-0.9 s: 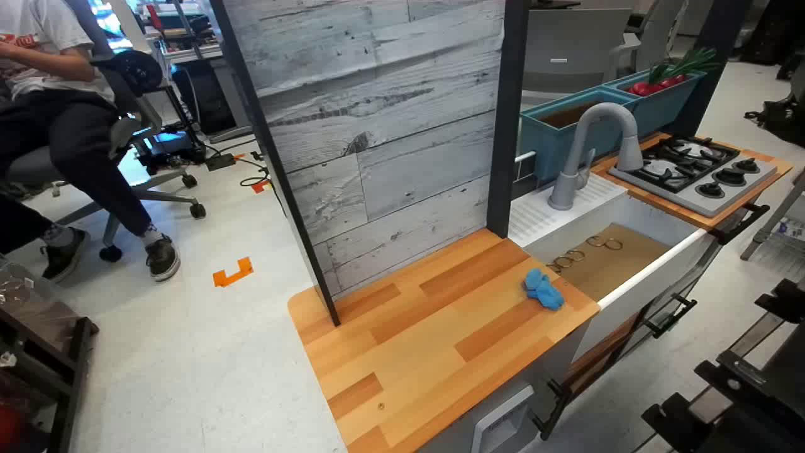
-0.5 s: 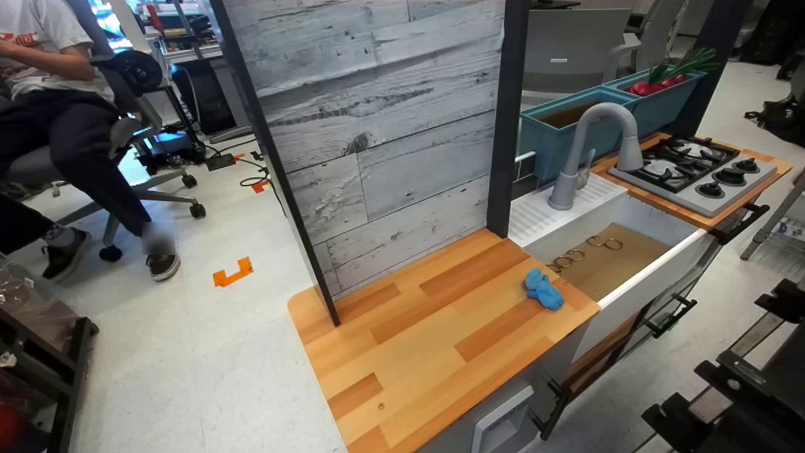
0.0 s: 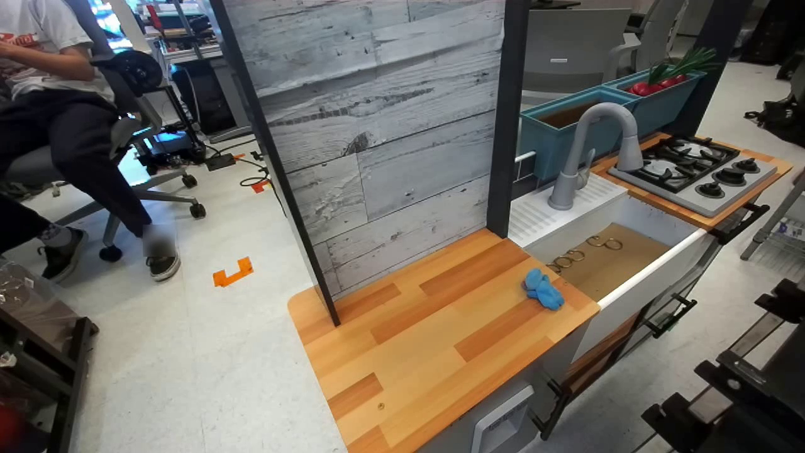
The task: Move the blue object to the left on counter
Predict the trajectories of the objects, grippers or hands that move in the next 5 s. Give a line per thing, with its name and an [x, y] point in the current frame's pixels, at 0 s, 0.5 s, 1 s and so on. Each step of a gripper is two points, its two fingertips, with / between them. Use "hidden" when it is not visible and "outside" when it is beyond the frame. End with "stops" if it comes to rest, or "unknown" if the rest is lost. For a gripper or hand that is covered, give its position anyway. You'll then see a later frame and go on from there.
gripper: outside outside outside outside outside [730, 115]/[688, 159] [663, 188]/[629, 224] [607, 241]/[583, 276] [568, 272]/[552, 310] [545, 274]/[537, 306] [534, 284]/[532, 294]

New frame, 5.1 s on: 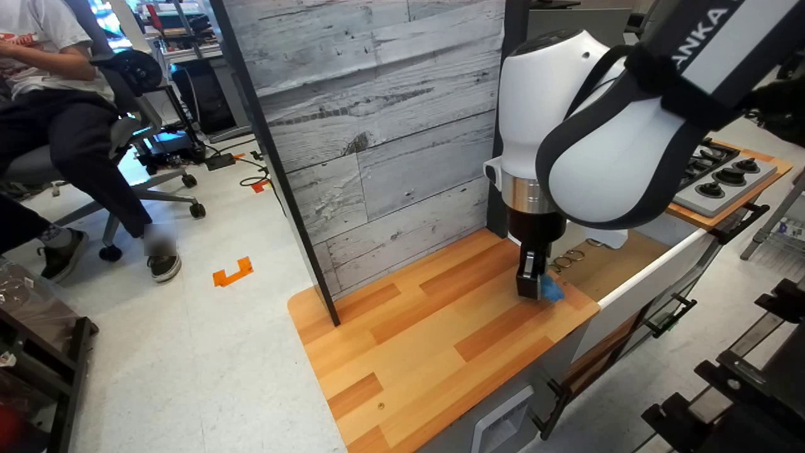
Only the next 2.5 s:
blue crumpled cloth: [543, 286] [517, 285] [475, 298] [467, 315] [458, 328] [457, 331]
gripper: [534, 286]/[532, 293] [508, 287]/[507, 292] [467, 298]/[464, 302] [463, 317]/[460, 322] [459, 308]/[445, 336] [441, 299]/[418, 350]

